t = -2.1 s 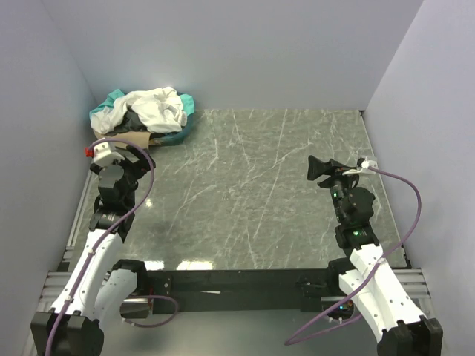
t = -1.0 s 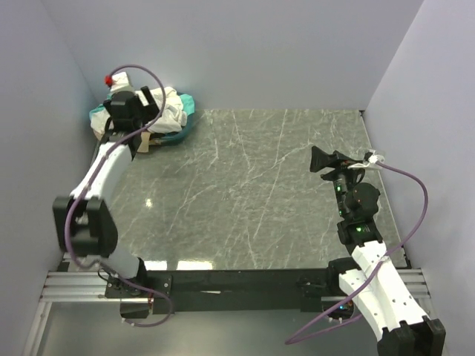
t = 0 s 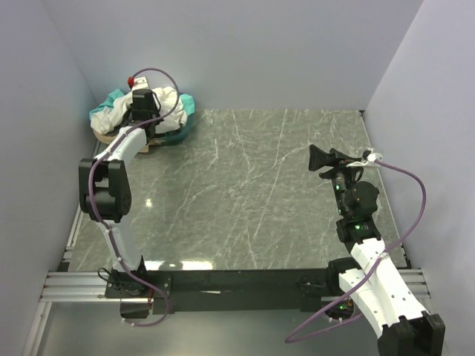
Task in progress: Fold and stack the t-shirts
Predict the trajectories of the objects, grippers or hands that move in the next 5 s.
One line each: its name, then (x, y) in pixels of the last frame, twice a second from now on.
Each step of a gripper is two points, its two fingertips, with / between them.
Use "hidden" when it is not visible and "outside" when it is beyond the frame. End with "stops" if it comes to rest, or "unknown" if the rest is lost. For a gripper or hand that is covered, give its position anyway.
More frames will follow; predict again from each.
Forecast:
white t-shirt with robot arm print: (145, 109) (146, 112) (147, 115) (148, 117) (148, 120) (148, 121) (148, 121) (148, 119) (149, 118) (156, 128) (156, 128)
dark grey t-shirt: (134, 124) (137, 126) (140, 128) (140, 128) (140, 129) (140, 129) (140, 129) (140, 129) (141, 131) stops
robot's left gripper: (153, 115)/(153, 115) (145, 94)/(146, 94) (145, 111)/(157, 108) (146, 111)/(160, 106) (141, 108)/(157, 103) (140, 118)/(157, 113) (150, 117)/(150, 117) (144, 96)/(144, 96) (141, 89)/(147, 88) (125, 120)/(141, 114) (139, 127)/(153, 121)
robot's right gripper: (311, 145)/(331, 148) (309, 146)/(328, 149) (309, 146)/(327, 149) (306, 147)/(324, 150) (303, 148)/(322, 150) (303, 148)/(322, 150) (304, 148)/(322, 150) (301, 150)/(319, 151) (298, 151)/(316, 152) (294, 152)/(311, 153) (293, 152)/(310, 153)

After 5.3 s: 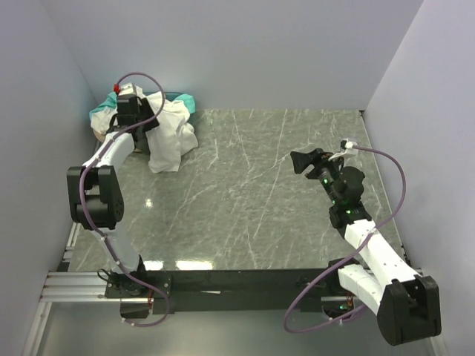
white t-shirt with robot arm print: (156, 128) (156, 128) (156, 128) (170, 113) (207, 128) (228, 172) (227, 181) stops
dark grey t-shirt: (140, 133) (140, 133) (140, 133) (145, 135) stops
robot's left gripper: (143, 124)/(156, 118) (152, 110)/(167, 104) (160, 112)/(160, 112) (170, 85)/(170, 85) (187, 52)/(187, 52) (197, 143)/(213, 141) (195, 177)/(214, 174) (197, 190)/(215, 187) (206, 192)/(221, 189) (217, 187)/(223, 186) (216, 178)/(218, 178)
robot's right gripper: (292, 152)/(308, 154) (293, 150)/(310, 152) (294, 150)/(309, 151) (294, 150)/(309, 151) (295, 149)/(311, 150) (297, 152)/(313, 153) (294, 173)/(309, 177) (288, 184)/(302, 189) (294, 184)/(309, 191) (297, 187)/(311, 195) (299, 185)/(311, 192)

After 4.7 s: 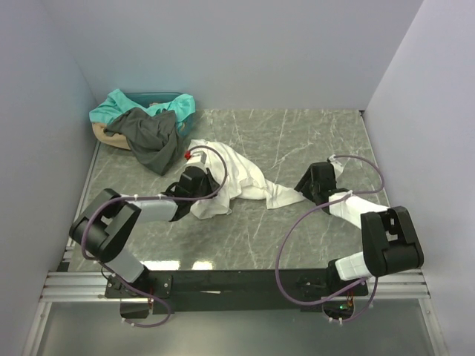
robot's left gripper: (217, 185)/(220, 185) (213, 174)/(214, 174) (202, 172)/(204, 171) (198, 150)/(200, 150) (185, 144)/(200, 141) (197, 187)/(215, 185) (204, 184)/(218, 183) (202, 186)/(212, 185) (206, 187)/(208, 186) (199, 169)/(199, 169) (178, 163)/(178, 163)
robot's right gripper: (298, 187)/(311, 195) (300, 187)/(310, 194) (305, 189)/(305, 189) (318, 163)/(318, 163) (311, 173)/(311, 173) (308, 172)/(308, 172) (308, 171)/(308, 171) (307, 172)/(307, 172) (307, 172)/(307, 172) (309, 182)/(309, 182) (306, 187)/(310, 189)

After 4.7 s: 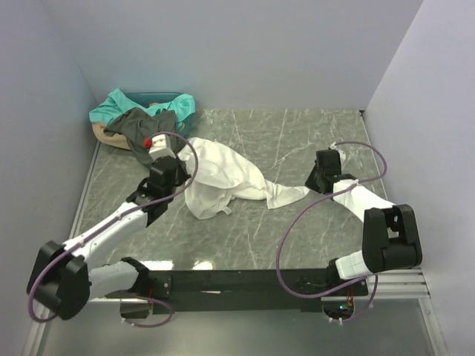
white t-shirt with robot arm print: (226, 177) (225, 177) (225, 177) (228, 176) (241, 164) (263, 157) (271, 192) (276, 195) (289, 197) (295, 200) (279, 180)
robot's left gripper: (184, 163)/(184, 163) (175, 164)/(175, 164) (176, 165)/(176, 165) (173, 164)/(173, 164) (171, 132)/(171, 132) (158, 122)/(158, 122) (148, 134)/(148, 134) (173, 120)/(173, 120) (149, 138)/(149, 138) (151, 141)/(151, 141) (192, 127)/(197, 125)
robot's right gripper: (308, 184)/(311, 185) (305, 189)/(310, 192) (302, 190)/(308, 192) (306, 188)/(306, 188) (335, 122)/(335, 122) (400, 94)/(400, 94) (440, 110)/(440, 110) (376, 69)/(376, 69) (468, 104)/(468, 104) (474, 97)/(474, 97) (366, 37)/(366, 37)

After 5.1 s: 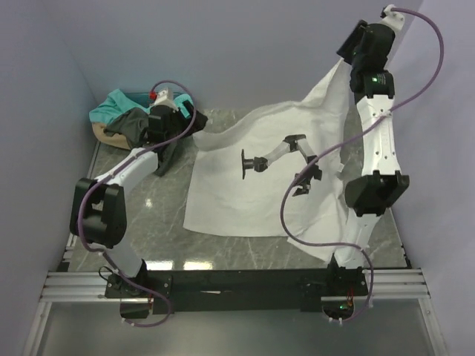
white t-shirt with robot arm print: (273, 172) (280, 178) (281, 178) (280, 178) (277, 175) stops
robot's left gripper: (189, 125)/(207, 117) (206, 136)/(226, 131) (206, 167)/(224, 161) (207, 169)/(225, 163) (200, 164)/(218, 156) (200, 159)/(219, 151) (201, 167)/(222, 159) (185, 193)/(206, 183) (174, 206)/(194, 194) (180, 214)/(192, 205) (182, 206)/(187, 203)
robot's right gripper: (346, 40)/(360, 47) (324, 83)/(347, 93) (307, 142)/(325, 153) (300, 153)/(316, 162) (291, 153)/(308, 162) (282, 154)/(298, 162) (282, 155)/(298, 163) (278, 150)/(294, 158) (275, 148)/(291, 157) (286, 155)/(303, 164) (291, 182)/(309, 190)

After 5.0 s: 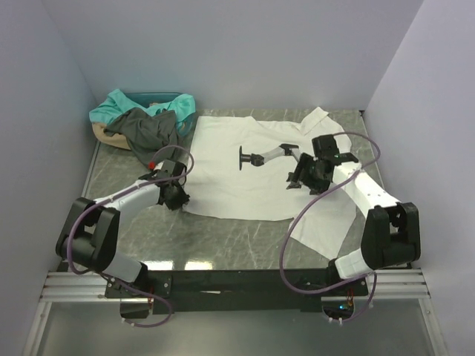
white t-shirt with robot arm print: (276, 174) (271, 171) (266, 169) (262, 165) (262, 165) (262, 165) (262, 165) (262, 166) (259, 170) (257, 173) (255, 176)
robot's left gripper: (182, 205)/(186, 203) (181, 202)/(181, 202) (169, 198)/(169, 198) (167, 192)/(167, 192) (169, 187)/(169, 187) (170, 186)/(170, 186) (169, 186)/(169, 186) (168, 191)/(168, 191) (163, 199)/(163, 199) (157, 205)/(157, 205) (160, 207)/(160, 207)
robot's right gripper: (290, 184)/(309, 192) (281, 199)/(300, 206) (273, 197)/(291, 203) (265, 183)/(282, 188) (271, 209)/(290, 212) (269, 235)/(286, 235) (269, 244)/(284, 243) (276, 244)/(276, 244) (287, 260)/(287, 260) (298, 269)/(298, 269) (300, 249)/(300, 249)

